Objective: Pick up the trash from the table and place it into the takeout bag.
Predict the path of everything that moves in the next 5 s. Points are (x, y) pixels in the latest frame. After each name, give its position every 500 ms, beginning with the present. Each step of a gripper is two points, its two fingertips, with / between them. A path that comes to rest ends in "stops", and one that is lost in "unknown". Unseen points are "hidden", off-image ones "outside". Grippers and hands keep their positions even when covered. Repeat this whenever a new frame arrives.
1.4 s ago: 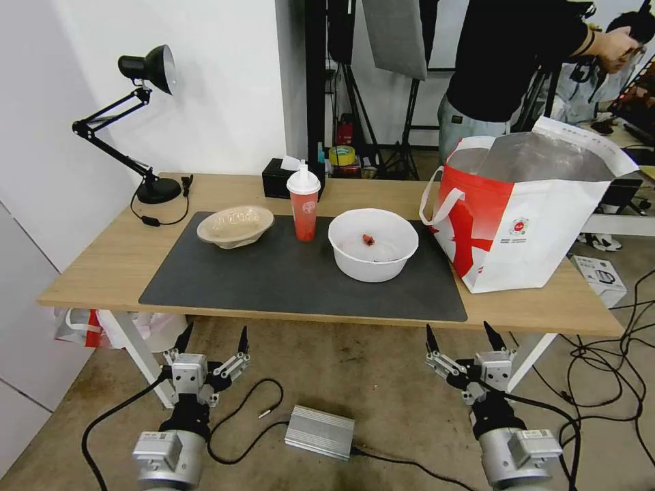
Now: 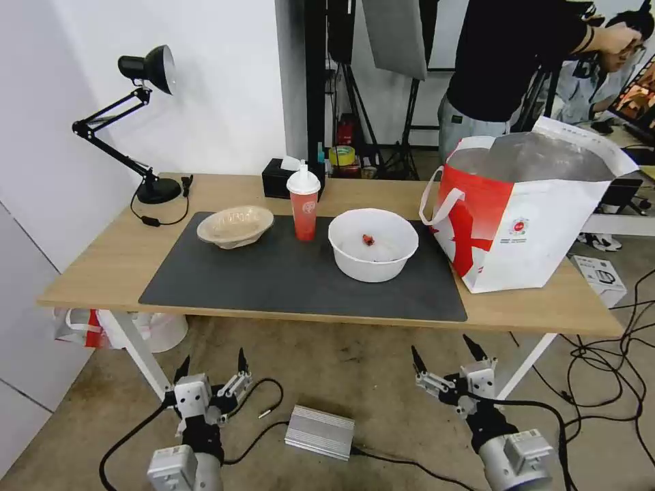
robot's left gripper: (188, 360)/(243, 350) (150, 335)/(213, 321) (142, 328)/(207, 314) (152, 330)/(215, 317) (154, 330)/(216, 317) (155, 331)/(217, 318) (153, 333)/(215, 319) (166, 334)/(228, 321) (173, 333)/(233, 321) (178, 331)/(237, 319) (179, 331)/(237, 320)
robot's right gripper: (466, 338)/(414, 348) (480, 312)/(424, 325) (482, 307)/(425, 320) (472, 307)/(418, 322) (461, 299)/(409, 316) (448, 289)/(399, 310) (443, 244)/(396, 269) (440, 222)/(397, 253) (436, 210)/(397, 241) (416, 216)/(386, 254) (406, 219)/(381, 257)

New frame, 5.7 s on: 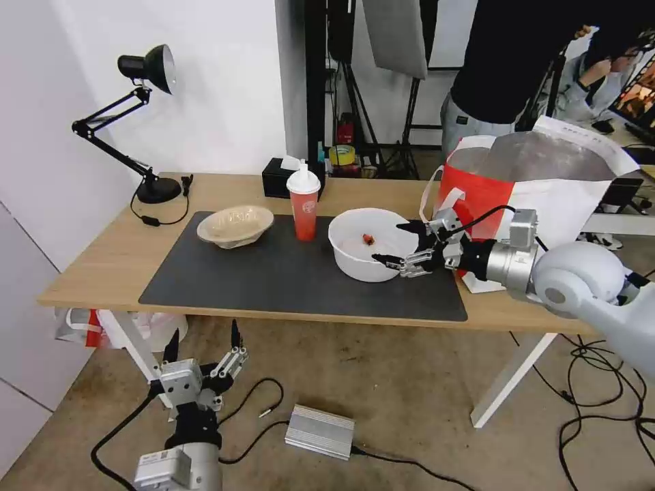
robot's right gripper: (399, 227)/(375, 257) (396, 231)/(372, 258) (385, 226)/(361, 252) (377, 228)/(354, 254) (376, 235)/(354, 262) (375, 236)/(353, 264) (375, 240)/(354, 268) (376, 241)/(356, 270) (374, 243)/(356, 273) (373, 248)/(356, 277) (372, 252)/(356, 281)

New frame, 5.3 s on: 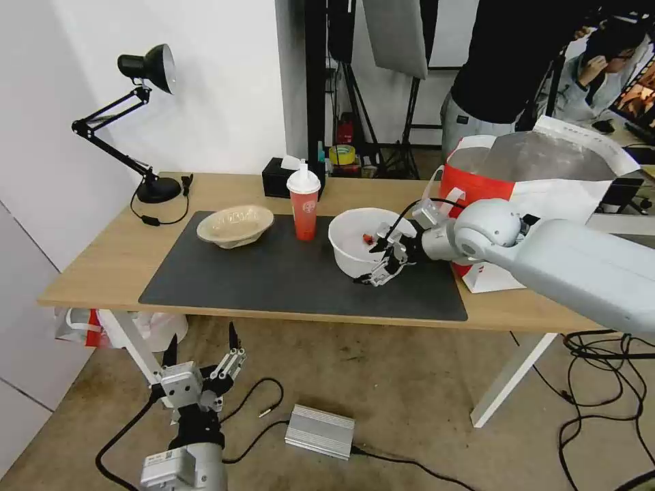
white plastic bowl: (372, 244) (372, 244) (372, 244) (372, 244) (372, 244) (374, 241) (376, 237) (383, 239) (389, 233) (389, 215) (385, 193)
robot's right gripper: (372, 252)/(356, 281) (371, 251)/(355, 279) (372, 249)/(355, 276) (373, 248)/(356, 275) (375, 250)/(358, 275) (370, 257)/(358, 274) (361, 270)/(359, 273) (360, 266)/(360, 266) (362, 252)/(362, 252) (361, 233)/(361, 233) (355, 211)/(355, 211)

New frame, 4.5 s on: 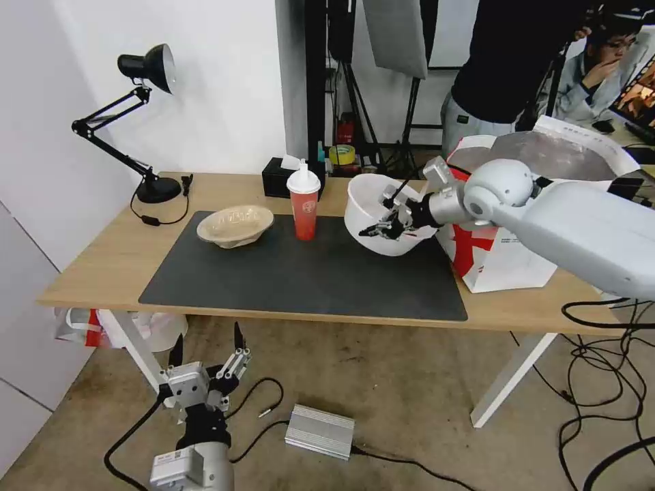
white plastic bowl: (389, 215) (385, 193) (382, 170) (380, 147) (376, 128) (375, 119) (369, 113) (363, 107) (370, 106) (392, 106) (417, 105)
robot's right gripper: (361, 233)/(361, 233) (355, 211)/(355, 211) (353, 189)/(353, 189) (351, 165)/(351, 165) (345, 144)/(345, 144) (346, 139)/(345, 139) (339, 134)/(339, 134) (332, 125)/(332, 126) (339, 126)/(339, 126) (361, 125)/(361, 125) (387, 124)/(386, 124)

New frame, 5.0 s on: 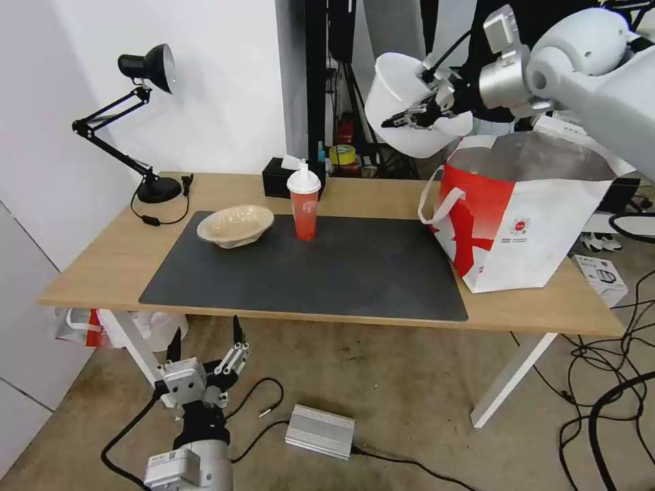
white plastic bowl: (417, 105) (430, 99) (447, 96) (464, 95) (475, 96) (482, 110) (488, 126) (491, 137) (493, 145) (494, 151) (495, 152)
robot's right gripper: (387, 124)/(386, 124) (401, 118)/(401, 118) (415, 116)/(414, 116) (432, 116)/(432, 116) (441, 115)/(441, 115) (451, 129)/(451, 129) (456, 144)/(456, 144) (461, 156)/(461, 156) (463, 164)/(463, 164) (464, 171)/(464, 171) (466, 174)/(466, 174)

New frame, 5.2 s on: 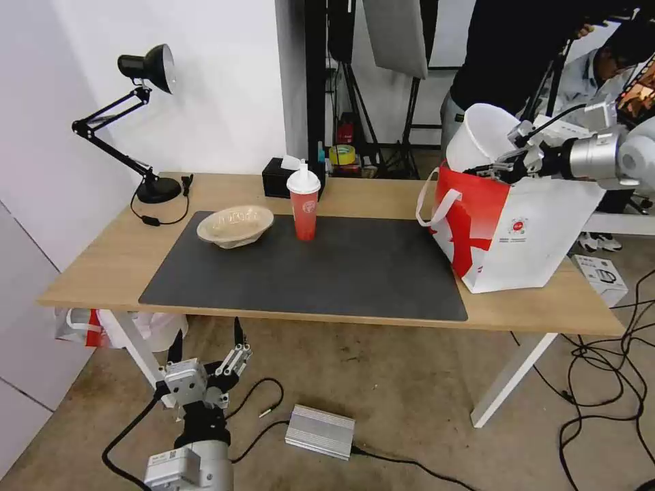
robot's left gripper: (180, 335)/(237, 320) (179, 335)/(236, 320) (179, 334)/(236, 319) (178, 333)/(236, 318) (175, 333)/(232, 317) (174, 334)/(232, 318) (173, 334)/(231, 318) (177, 335)/(234, 320) (175, 333)/(232, 317) (164, 337)/(223, 318) (165, 336)/(224, 318)
robot's right gripper: (466, 172)/(466, 172) (471, 159)/(459, 172) (481, 149)/(458, 173) (484, 146)/(460, 171) (480, 135)/(456, 159) (469, 105)/(441, 128) (462, 93)/(428, 116) (477, 101)/(429, 116) (512, 112)/(457, 122) (515, 139)/(456, 141) (507, 206)/(451, 207)

